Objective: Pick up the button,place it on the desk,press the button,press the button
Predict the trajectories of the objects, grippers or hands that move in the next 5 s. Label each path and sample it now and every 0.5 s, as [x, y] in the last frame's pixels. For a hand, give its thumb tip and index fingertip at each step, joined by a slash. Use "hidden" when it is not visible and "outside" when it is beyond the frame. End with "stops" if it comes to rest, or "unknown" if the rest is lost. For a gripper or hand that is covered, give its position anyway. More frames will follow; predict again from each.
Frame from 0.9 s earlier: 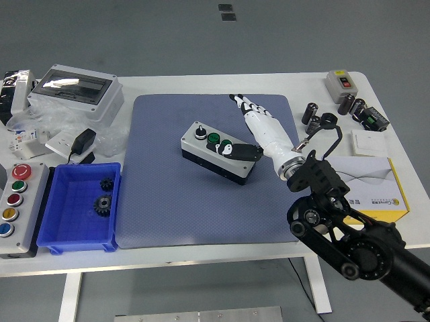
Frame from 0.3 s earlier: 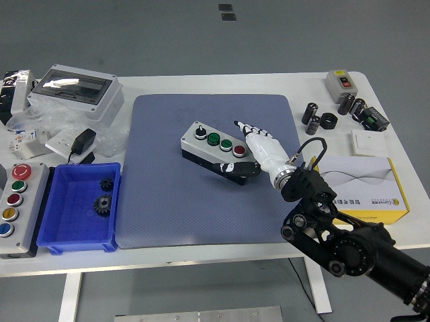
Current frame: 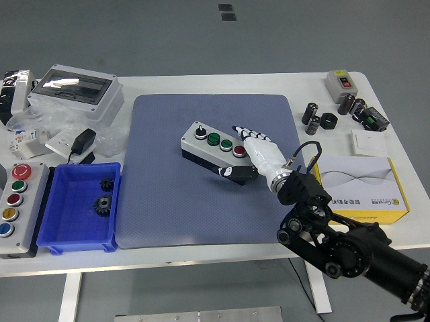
grey four-button control box: [219, 154] [218, 154] [216, 152] [210, 148] [202, 137] [194, 158] [195, 185] [201, 192] [207, 191] [209, 191] [211, 188]
white and black robot hand: [212, 170]/[233, 127] [212, 176]/[232, 133] [220, 178]/[235, 135] [223, 174]/[234, 134] [217, 164]/[229, 125] [213, 182]/[218, 139] [215, 206]/[214, 162] [220, 212]/[219, 169] [225, 212]/[225, 169] [229, 209]/[220, 166] [232, 204]/[223, 164]

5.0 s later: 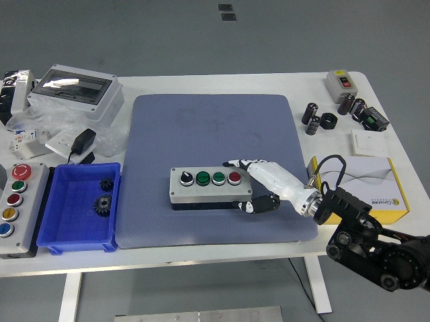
white and black robot hand: [232, 204]/[223, 164] [235, 203]/[226, 160] [237, 199]/[228, 158] [244, 195]/[233, 152] [261, 181]/[251, 139] [263, 185]/[252, 152] [255, 184]/[241, 169] [253, 188]/[240, 175] [250, 167]/[235, 154] [285, 126]/[276, 99] [334, 102]/[327, 69]

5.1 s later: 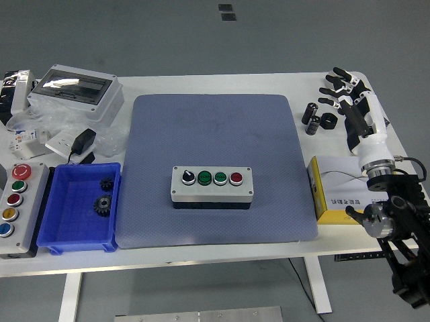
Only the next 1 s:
white and black robot hand: [342, 101]/[334, 68] [351, 105]/[331, 78] [355, 106]/[333, 78]

